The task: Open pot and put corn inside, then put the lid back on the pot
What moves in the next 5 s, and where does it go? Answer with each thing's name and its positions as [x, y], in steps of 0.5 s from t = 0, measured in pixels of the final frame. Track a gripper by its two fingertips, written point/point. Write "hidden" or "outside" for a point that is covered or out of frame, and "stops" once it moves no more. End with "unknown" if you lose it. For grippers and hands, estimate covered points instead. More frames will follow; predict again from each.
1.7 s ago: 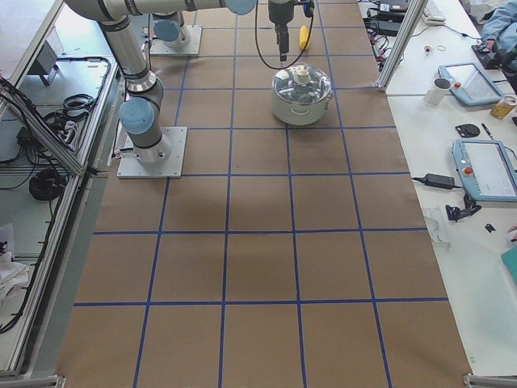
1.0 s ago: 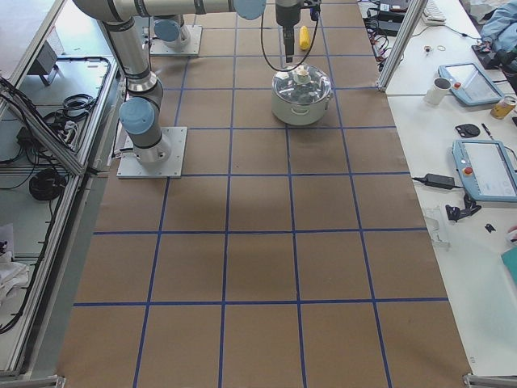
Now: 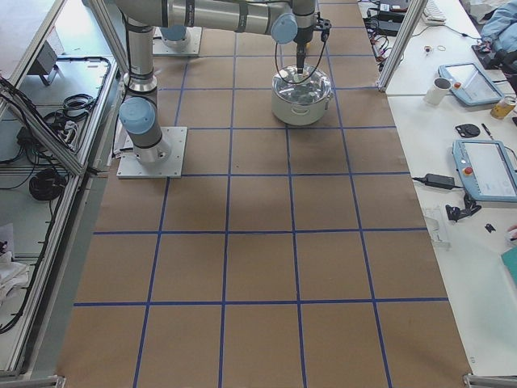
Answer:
glass pot lid: [301, 83] [301, 83] [301, 83] [301, 83] [302, 83] [302, 83] [305, 80] [305, 85] [303, 96] [300, 109] [298, 117]
robot's left gripper: outside outside [304, 14]/[320, 13] [302, 24]/[318, 22] [302, 28]/[318, 26] [300, 32]/[316, 31] [296, 38]/[312, 38] [300, 41]/[308, 40] [303, 34]/[311, 34] [309, 26]/[316, 25] [311, 34]/[319, 32]
robot's right gripper: [302, 58]/[300, 73] [300, 65]/[299, 80] [302, 68]/[301, 82] [304, 68]/[302, 82] [303, 72]/[302, 82] [303, 74]/[303, 81] [307, 69]/[307, 76] [309, 70]/[310, 78] [302, 86]/[304, 95] [300, 99]/[303, 109] [299, 102]/[303, 112]

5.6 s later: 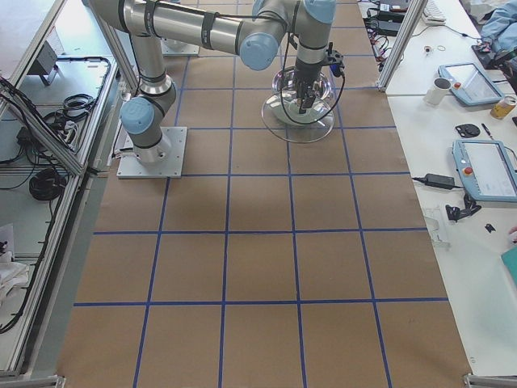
glass pot lid: [298, 118] [298, 118] [297, 118] [297, 118] [297, 118] [297, 117] [298, 114] [300, 103] [303, 89] [305, 82] [305, 83]
robot's left gripper: [307, 58]/[315, 56] [304, 73]/[311, 71] [300, 81]/[308, 79] [299, 83]/[307, 81] [296, 82]/[310, 78] [293, 72]/[314, 66] [295, 52]/[314, 49] [302, 19]/[318, 19] outside outside outside
robot's right gripper: [299, 103]/[302, 113] [299, 103]/[302, 113] [299, 103]/[302, 113] [299, 103]/[302, 113] [299, 103]/[302, 113] [299, 103]/[302, 113] [299, 101]/[302, 112] [301, 86]/[303, 95] [308, 71]/[309, 79] stops

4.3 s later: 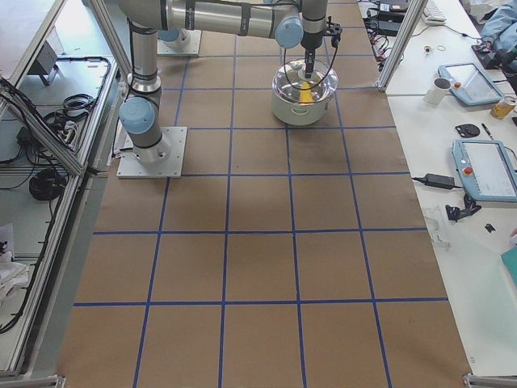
robot's left gripper: outside outside outside outside outside outside stops
robot's right gripper: [308, 69]/[308, 77] [309, 68]/[309, 77] [310, 72]/[309, 80] [309, 72]/[307, 80] [308, 72]/[306, 80] [307, 71]/[305, 79] [305, 70]/[303, 78] [305, 71]/[303, 79] [305, 70]/[303, 80] [308, 65]/[305, 79] [309, 56]/[308, 73]

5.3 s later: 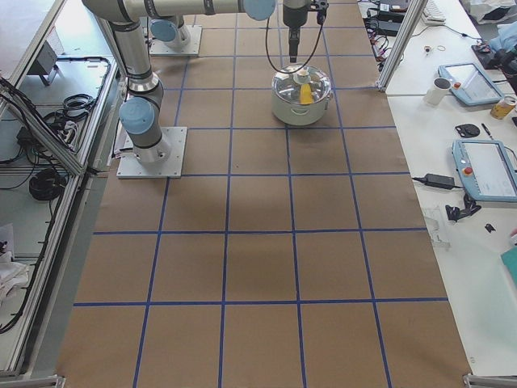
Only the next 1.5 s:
robot's right gripper: [295, 45]/[293, 62] [280, 36]/[280, 52] stops

